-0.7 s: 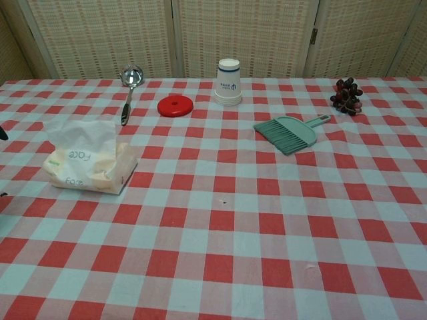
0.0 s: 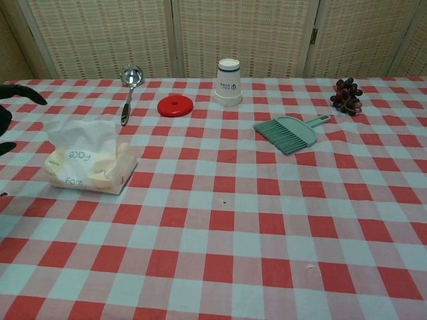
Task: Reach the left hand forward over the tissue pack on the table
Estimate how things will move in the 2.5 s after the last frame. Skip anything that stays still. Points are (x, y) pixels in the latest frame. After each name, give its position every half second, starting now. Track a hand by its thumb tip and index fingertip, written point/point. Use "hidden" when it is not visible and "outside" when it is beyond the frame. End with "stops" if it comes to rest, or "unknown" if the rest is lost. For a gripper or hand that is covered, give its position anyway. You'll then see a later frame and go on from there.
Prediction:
white tissue sheet: (81, 138) (83, 138) (82, 128) (90, 118) (122, 111) (149, 107)
left robot hand: (15, 145)/(47, 104) (81, 145)/(105, 115) (89, 127)/(100, 106) (103, 104)/(105, 87) (139, 89)/(143, 75) (158, 87)/(163, 73)

